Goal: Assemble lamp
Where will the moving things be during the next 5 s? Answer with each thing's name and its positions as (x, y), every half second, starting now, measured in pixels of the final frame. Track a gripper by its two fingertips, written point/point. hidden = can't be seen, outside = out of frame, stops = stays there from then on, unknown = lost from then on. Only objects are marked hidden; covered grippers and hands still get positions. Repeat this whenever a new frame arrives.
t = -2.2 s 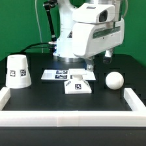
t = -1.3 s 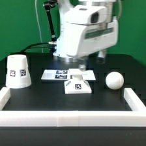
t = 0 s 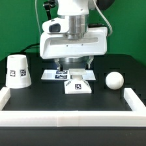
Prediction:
white lamp base: (78, 83) (78, 83) (78, 83) (77, 83) (77, 83) (80, 85) (91, 92) (106, 99) (116, 102) (118, 103) (118, 104)
gripper: (62, 71)/(84, 69) (62, 72)/(84, 70) (66, 72)/(87, 71) (65, 75)/(87, 74) (68, 77)/(84, 76) (69, 77)/(85, 76) (80, 85)/(98, 83) (96, 93)/(116, 91) (107, 96)/(128, 95) (106, 95)/(132, 93) (97, 78)/(121, 76)

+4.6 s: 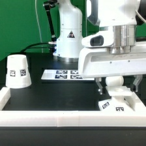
gripper: (105, 93)/(131, 91) (95, 74)/(119, 72) (94, 68)/(116, 67) (94, 68)/(117, 68) (100, 68)/(122, 69) (103, 75)/(125, 75) (101, 74)/(123, 75) (101, 74)/(123, 74) (104, 74)/(126, 75) (102, 79)/(124, 79) (102, 82)/(123, 83)

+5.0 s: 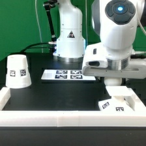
white lamp bulb: (113, 81) (112, 81) (109, 75) (106, 70) (103, 65) (101, 63) (101, 61) (101, 59) (105, 58) (113, 59) (114, 60)
gripper: (102, 82)/(123, 83) (104, 82)/(121, 83) (97, 73)/(116, 72) (97, 70)/(116, 68) (92, 67)/(113, 64) (90, 66)/(111, 64) (91, 59)/(113, 56) (88, 56)/(111, 55) (89, 54)/(112, 54) (100, 54)/(123, 54) (103, 56)/(125, 56)

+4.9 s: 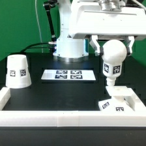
white lamp bulb: (114, 60) (117, 62) (119, 64) (120, 67) (120, 70) (120, 71) stops
gripper: (102, 55)/(124, 55) (105, 57)/(127, 57) (108, 59)/(130, 59) (110, 62)/(132, 62) (110, 64)/(132, 64) (109, 66)/(132, 67) (108, 67)/(132, 67) (108, 62)/(133, 62) (108, 64)/(133, 64) (108, 69)/(133, 66) (111, 69)/(135, 64)

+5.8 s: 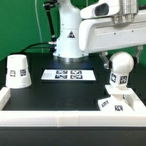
gripper: (111, 68)/(132, 64) (111, 66)/(134, 64) (112, 65)/(134, 66) (118, 64)/(134, 67) (117, 64)/(137, 68) (110, 67)/(137, 67) (108, 69)/(137, 66) (111, 69)/(133, 65) (118, 69)/(132, 66) (119, 71)/(129, 68) (114, 71)/(132, 68)

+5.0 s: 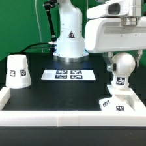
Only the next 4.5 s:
white lamp base: (118, 102) (119, 103) (119, 104) stops
white lamp bulb: (122, 73) (120, 73) (119, 73) (120, 73) (122, 73) (122, 74) (122, 75) stops
gripper: (114, 71)/(132, 68) (108, 71)/(131, 69) (106, 70)/(130, 70) (109, 69)/(130, 71) (115, 69)/(131, 72) (115, 69)/(135, 72) (108, 72)/(137, 71) (108, 73)/(136, 70) (110, 73)/(131, 69) (115, 73)/(129, 69)

